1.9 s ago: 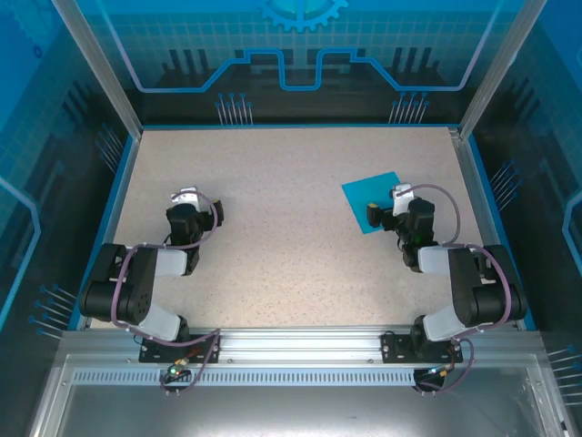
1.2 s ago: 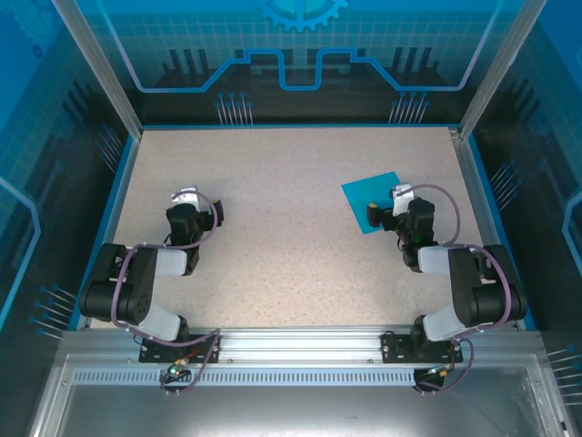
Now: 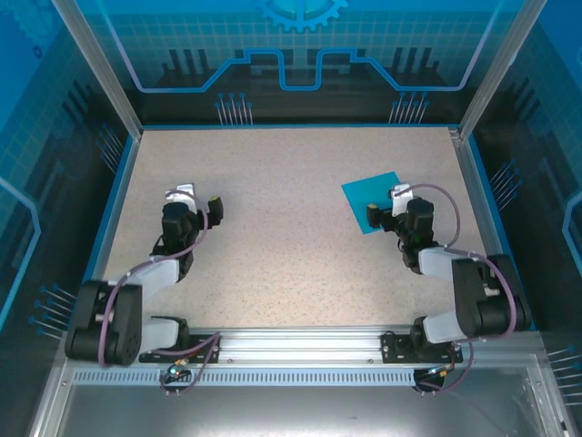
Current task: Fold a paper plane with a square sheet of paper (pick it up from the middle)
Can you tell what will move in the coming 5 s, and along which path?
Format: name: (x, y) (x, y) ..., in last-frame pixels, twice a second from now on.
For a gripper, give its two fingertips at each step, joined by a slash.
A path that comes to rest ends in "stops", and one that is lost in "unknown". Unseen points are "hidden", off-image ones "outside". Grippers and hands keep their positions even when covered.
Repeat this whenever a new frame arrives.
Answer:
blue square paper sheet: (379, 202) (379, 202) (368, 209) (356, 216) (348, 221) (344, 224) (328, 237) (328, 237) (330, 238) (328, 239) (323, 237)
robot's left gripper: (182, 202)/(213, 198) (176, 197)/(206, 186) (196, 207)/(222, 197) (198, 215)/(223, 204) (204, 221)/(227, 211) (207, 222)/(228, 211) (207, 229)/(228, 217) (210, 234)/(230, 221) (212, 233)/(232, 221) (214, 235)/(234, 224) (217, 237)/(236, 225)
robot's right gripper: (373, 205)/(403, 199) (365, 180)/(391, 185) (355, 195)/(377, 206) (340, 216)/(361, 225) (320, 220)/(345, 225) (326, 219)/(349, 226) (307, 239)/(333, 241) (296, 227)/(320, 227) (294, 235)/(318, 234) (291, 251)/(314, 249) (286, 234)/(308, 243)

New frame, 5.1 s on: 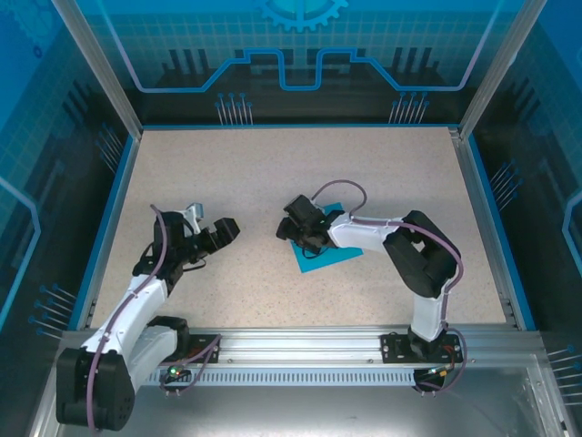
robot's left gripper: (218, 237)/(238, 226) (229, 239)/(248, 229) (231, 239)/(251, 229) (231, 235)/(251, 226) (233, 231)/(254, 221) stops
robot's right gripper: (284, 233)/(305, 242) (309, 223)/(332, 230) (322, 245)/(343, 256) (309, 236)/(341, 241) (306, 243)/(338, 243) (307, 244)/(337, 246) (306, 241)/(336, 244) (310, 242)/(334, 245) (309, 241)/(336, 243) (307, 243)/(336, 245) (308, 243)/(331, 245)

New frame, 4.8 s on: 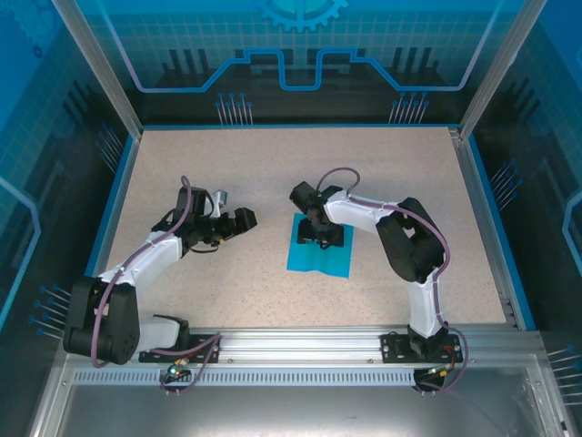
blue square paper sheet: (321, 245) (321, 244) (313, 238) (303, 236) (316, 242) stops
robot's left gripper: (234, 232)/(255, 222) (234, 233)/(256, 223) (234, 232)/(256, 221) (236, 233)/(257, 222) (249, 233)/(271, 225) (258, 234)/(280, 227) (258, 233)/(280, 226) (258, 232)/(280, 225) (258, 232)/(280, 225) (256, 226)/(278, 219) (256, 226)/(278, 219)
robot's right gripper: (308, 244)/(333, 246) (312, 243)/(325, 244) (304, 236)/(311, 236) (301, 233)/(309, 236) (318, 239)/(334, 244) (323, 241)/(341, 247) stops

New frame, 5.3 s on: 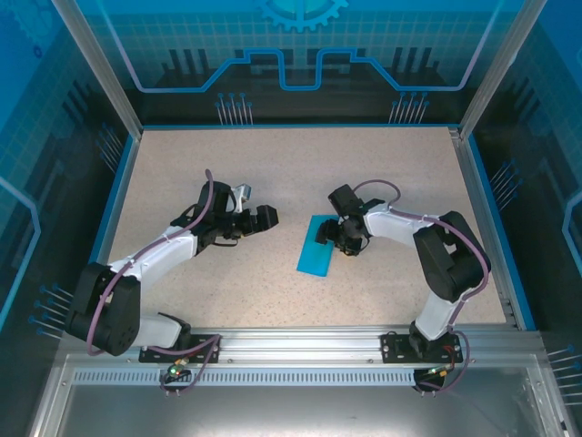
robot's left gripper: (256, 226)/(278, 219) (257, 227)/(278, 220) (258, 228)/(279, 221) (270, 233)/(281, 229) (304, 240)/(305, 240) (312, 240)/(312, 240) (310, 245)/(310, 245) (310, 245)/(311, 245) (310, 245)/(311, 245) (304, 234)/(311, 233) (286, 223)/(294, 221)

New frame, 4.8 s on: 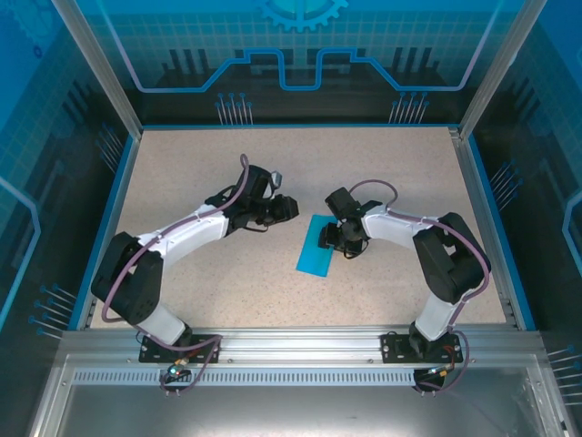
robot's left gripper: (290, 214)/(297, 212) (288, 226)/(295, 223) (290, 230)/(297, 227) (307, 233)/(308, 233) (314, 241)/(314, 241) stops
robot's right gripper: (325, 246)/(343, 251) (325, 246)/(343, 251) (326, 247)/(343, 251) (326, 247)/(343, 251) (326, 247)/(343, 251) (324, 247)/(343, 251) (335, 240)/(336, 241) (324, 244)/(324, 244) (330, 254)/(330, 254) (327, 251)/(327, 251) (329, 261)/(329, 261)

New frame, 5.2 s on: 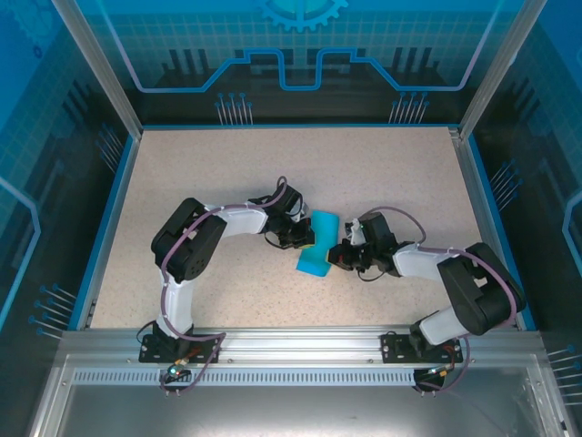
robot's right gripper: (327, 259)/(327, 259) (326, 266)/(326, 266) (323, 265)/(323, 265) (325, 272)/(325, 272) (323, 276)/(323, 276) (334, 245)/(334, 245) (332, 250)/(332, 250) (333, 242)/(333, 242) (334, 242)/(334, 242) (333, 234)/(333, 234) (335, 231)/(335, 231)

